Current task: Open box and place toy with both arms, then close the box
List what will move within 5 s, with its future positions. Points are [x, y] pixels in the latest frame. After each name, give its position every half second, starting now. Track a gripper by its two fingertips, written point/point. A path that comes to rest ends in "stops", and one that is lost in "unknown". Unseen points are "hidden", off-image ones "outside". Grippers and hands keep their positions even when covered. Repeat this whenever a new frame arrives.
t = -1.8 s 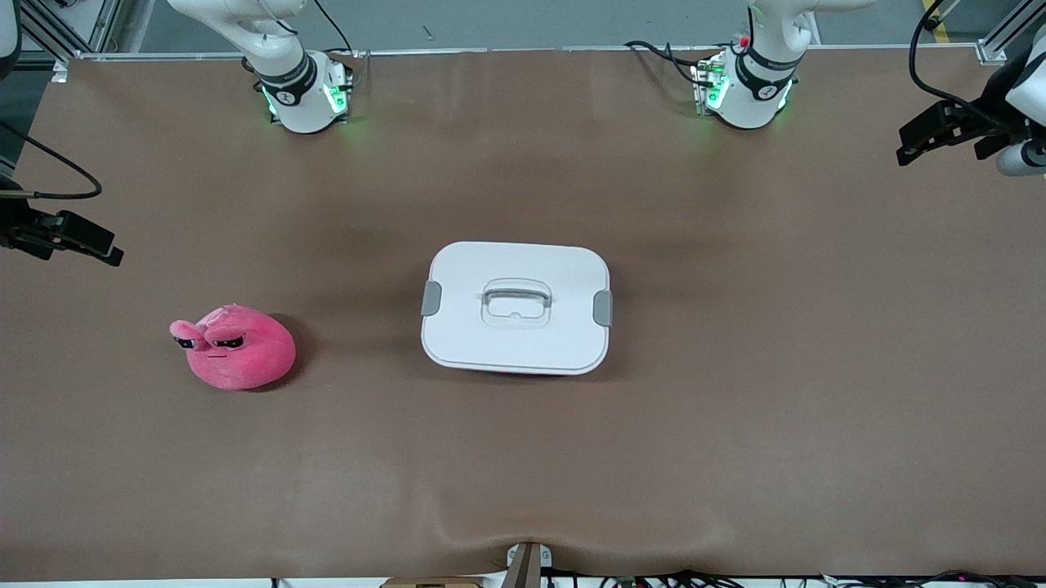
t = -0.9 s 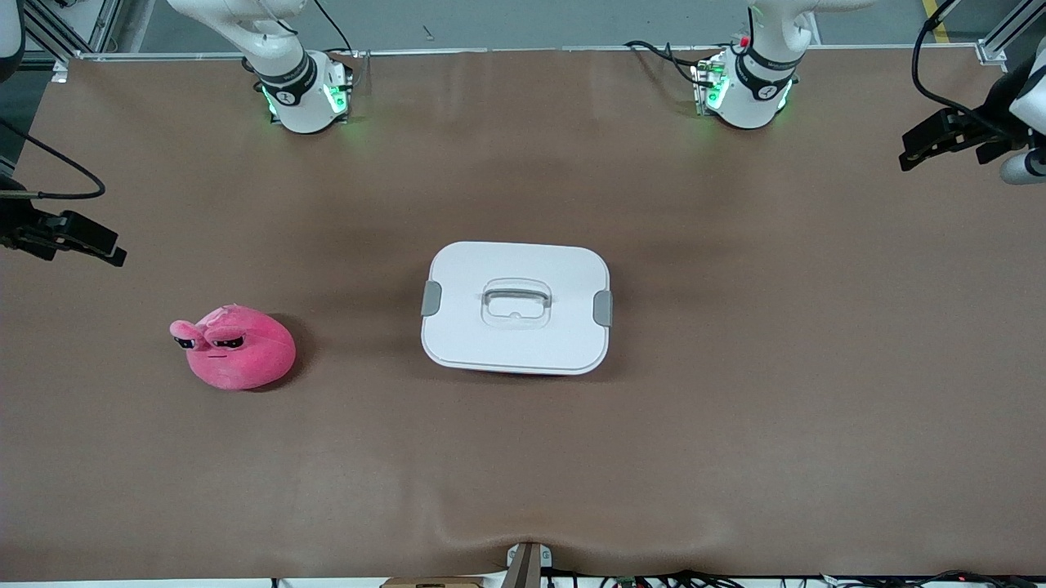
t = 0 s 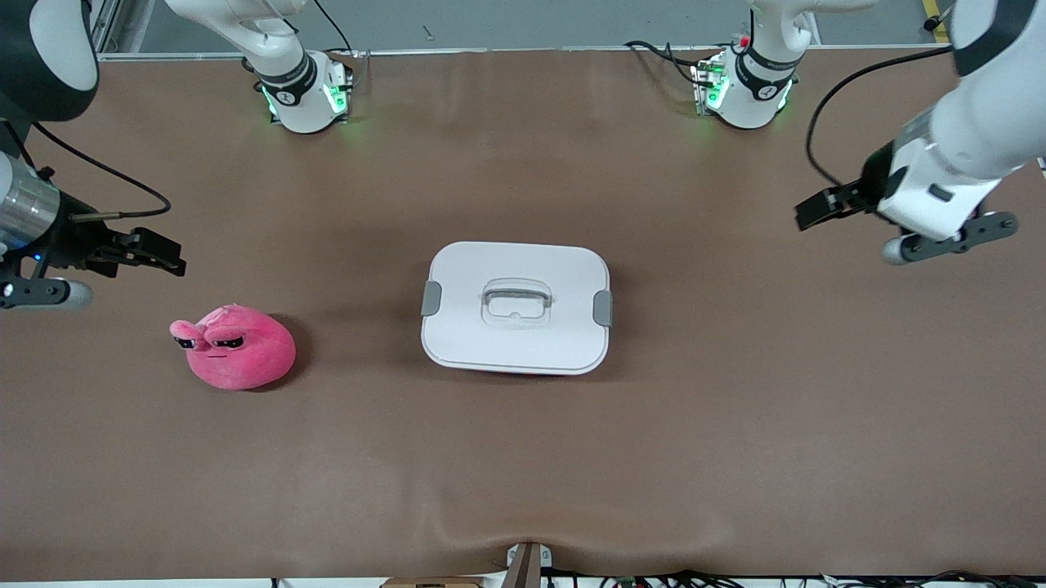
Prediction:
white box lid with grey handle: [517, 307] [517, 307] [517, 307] [517, 307] [517, 307] [517, 307] [517, 306] [517, 304] [513, 304] [514, 297] [555, 284]
robot's left gripper: [800, 225]/[860, 208] [700, 271]/[749, 241] [607, 285]/[643, 245] [564, 297]/[585, 251] [527, 312]/[540, 272] [520, 307]/[528, 270] [523, 308]/[527, 283] [524, 300]/[524, 294] [522, 299]/[523, 295] [516, 292]/[516, 289] [555, 281]/[555, 277]
robot's right gripper: [118, 271]/[181, 270] [136, 293]/[196, 293] [143, 308]/[200, 308] [142, 324]/[199, 317] [170, 329]/[222, 323] [182, 329]/[233, 322] [188, 329]/[237, 324] [198, 330]/[235, 327] [213, 332]/[233, 330] [220, 335]/[226, 334] [209, 327]/[214, 326]

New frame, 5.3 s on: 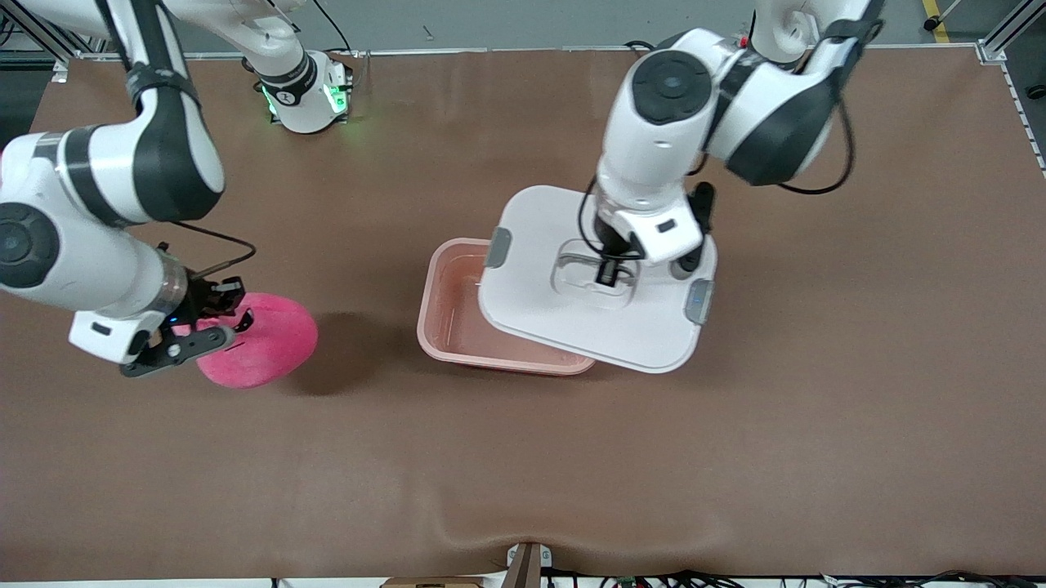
white box lid with grey handle: [597, 278] [710, 261] [812, 235] [898, 217] [920, 212] [920, 206] [917, 206] [899, 204] [818, 207] [677, 260] [597, 291]
pink plush toy: [255, 340] [308, 303] [370, 282] [424, 260] [442, 273] [452, 278] [520, 304] [530, 310] stops
robot's left gripper: [603, 275]/[604, 271] [718, 261]/[720, 257] [827, 238]/[830, 234] [913, 222]/[916, 218] [943, 216]/[947, 213] [936, 212]/[939, 209] [932, 211]/[936, 208] [912, 211]/[915, 208] [835, 213]/[839, 210] [692, 264]/[694, 260] [605, 291]/[606, 287]
robot's right gripper: [223, 313]/[228, 311] [286, 269]/[291, 266] [349, 242]/[352, 238] [414, 215]/[414, 211] [439, 232]/[439, 228] [460, 239]/[459, 231] [472, 258]/[468, 219] [368, 273]/[386, 222] [196, 301]/[240, 250] [121, 293]/[178, 251] [38, 249]/[112, 229]

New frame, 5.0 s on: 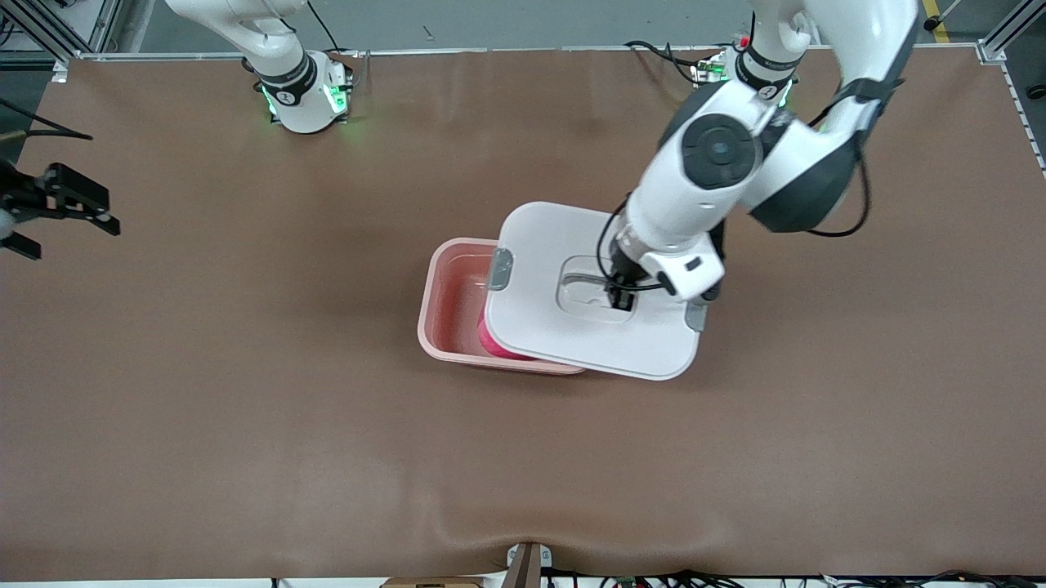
white box lid with grey handle: [598, 291] [546, 300] [529, 296] [513, 296] stops
robot's left gripper: [607, 291]/[608, 287] [555, 296]/[555, 292] [536, 292]/[537, 289] [520, 291]/[521, 288] [521, 292]/[521, 288] [521, 291]/[522, 288] [522, 296]/[523, 293] [525, 303]/[525, 300] [518, 297]/[518, 294] stops
robot's right gripper: [40, 250]/[114, 229] [11, 211]/[75, 224] [4, 204]/[69, 217] [6, 232]/[74, 241] [16, 237]/[84, 244] [23, 240]/[91, 246] [31, 246]/[98, 252] stops

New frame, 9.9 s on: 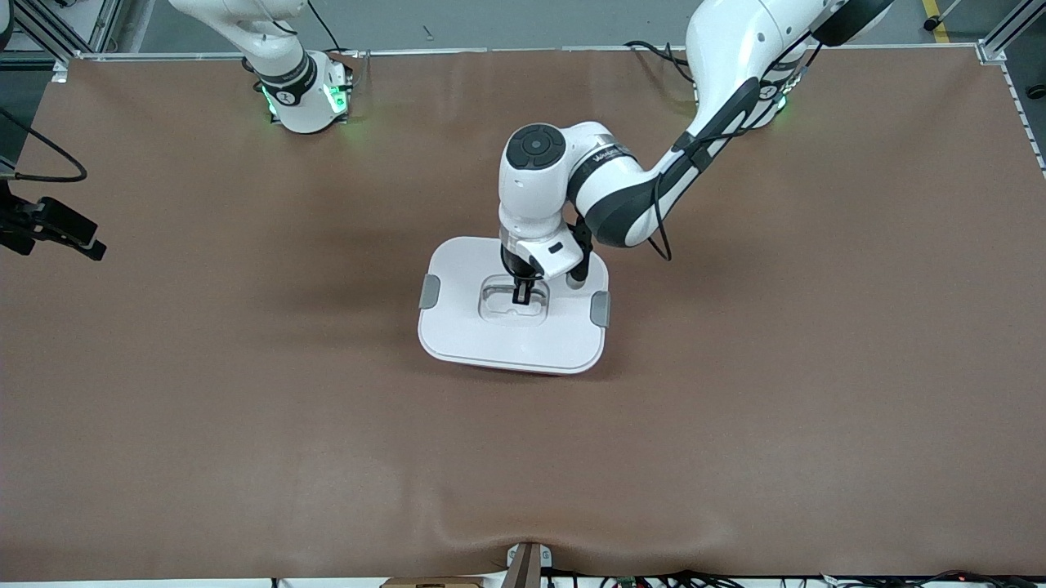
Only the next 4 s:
robot's left gripper: [522, 300]/[523, 295] [520, 311]/[524, 279] [530, 292]/[538, 247] [621, 299]/[641, 250] [743, 323]/[773, 276] [836, 305]/[883, 266] [900, 243]/[966, 222] [878, 184]/[949, 175] [876, 180]/[946, 172]

